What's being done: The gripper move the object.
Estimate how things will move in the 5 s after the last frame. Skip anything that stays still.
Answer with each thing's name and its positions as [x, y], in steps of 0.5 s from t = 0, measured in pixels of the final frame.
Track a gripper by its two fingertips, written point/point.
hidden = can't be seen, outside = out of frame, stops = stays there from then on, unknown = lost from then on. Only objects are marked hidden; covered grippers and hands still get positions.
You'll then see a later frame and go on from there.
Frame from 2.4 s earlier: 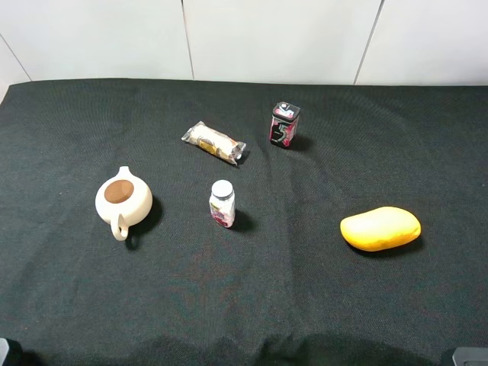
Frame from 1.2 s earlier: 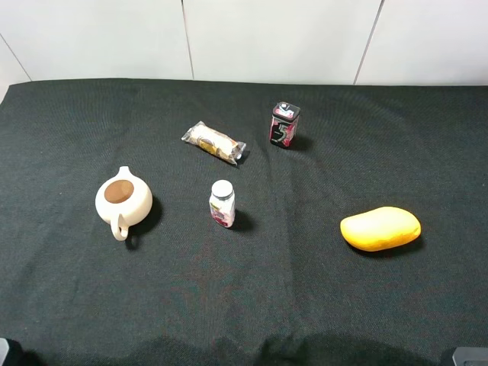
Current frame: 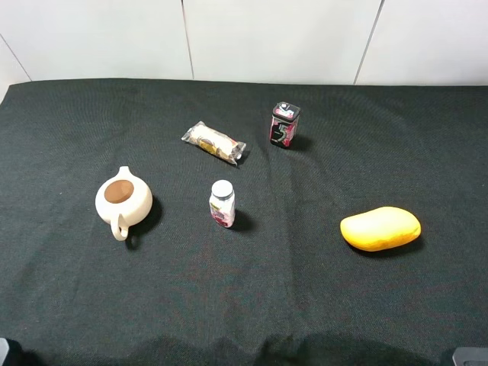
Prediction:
black robot gripper: outside outside outside outside [38, 188]/[0, 188] [54, 169]/[0, 166] [72, 175]/[12, 176] [91, 183]/[35, 176] [98, 183]/[42, 174] stops

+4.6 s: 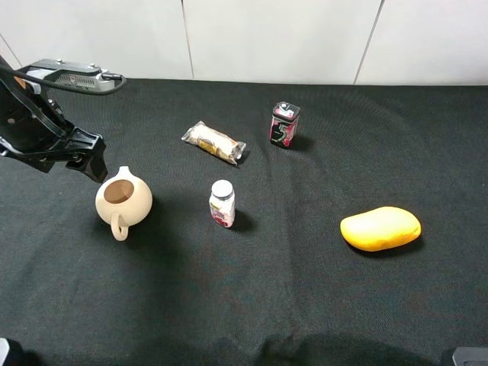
black robot gripper: [101, 181]/[47, 172] [101, 182]/[46, 172] [102, 184]/[47, 174] [107, 193]/[55, 183] [110, 189]/[58, 180] [113, 200]/[63, 190] [120, 201]/[71, 191] [122, 204]/[75, 194] [124, 209]/[77, 199] [125, 209]/[79, 200] [119, 207]/[84, 200]

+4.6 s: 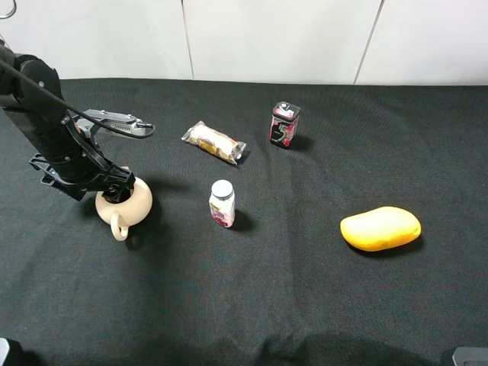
cream ceramic teapot: [124, 202] [121, 202] [119, 201] [116, 199] [112, 194] [107, 172] [105, 127] [100, 104] [97, 103] [99, 100] [110, 90]
black robot gripper: [125, 209]/[79, 200] [118, 207]/[85, 200] [110, 205]/[90, 201] [104, 202]/[94, 200] [99, 197]/[89, 194] [91, 174]/[82, 171] [87, 127]/[76, 124] [79, 104]/[69, 101] [77, 102]/[66, 99] [79, 99]/[68, 96] [92, 90]/[81, 87]

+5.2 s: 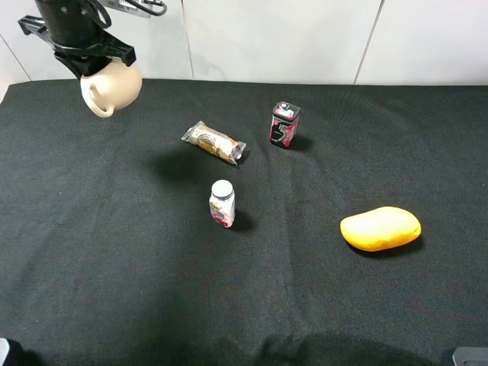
cream ceramic teapot: [111, 86] [127, 92] [138, 101] [147, 111] [156, 120] [157, 122] stops
black robot gripper: [93, 86]/[82, 83] [111, 91]/[102, 88] [124, 100]/[116, 97] [134, 109]/[126, 106] [143, 118]/[136, 115] [145, 120]/[137, 117] [145, 118]/[138, 115] [146, 119]/[138, 116] [152, 121]/[135, 118] [155, 108]/[129, 102] [156, 89]/[123, 81]

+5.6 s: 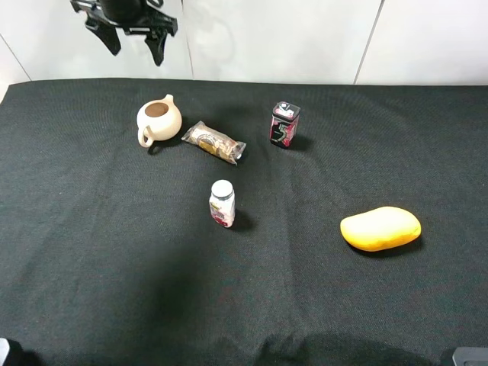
black robot gripper: [159, 65]/[115, 54] [143, 43]/[95, 31] [109, 53]/[55, 38] [66, 87]/[2, 73] outside outside outside outside outside outside outside

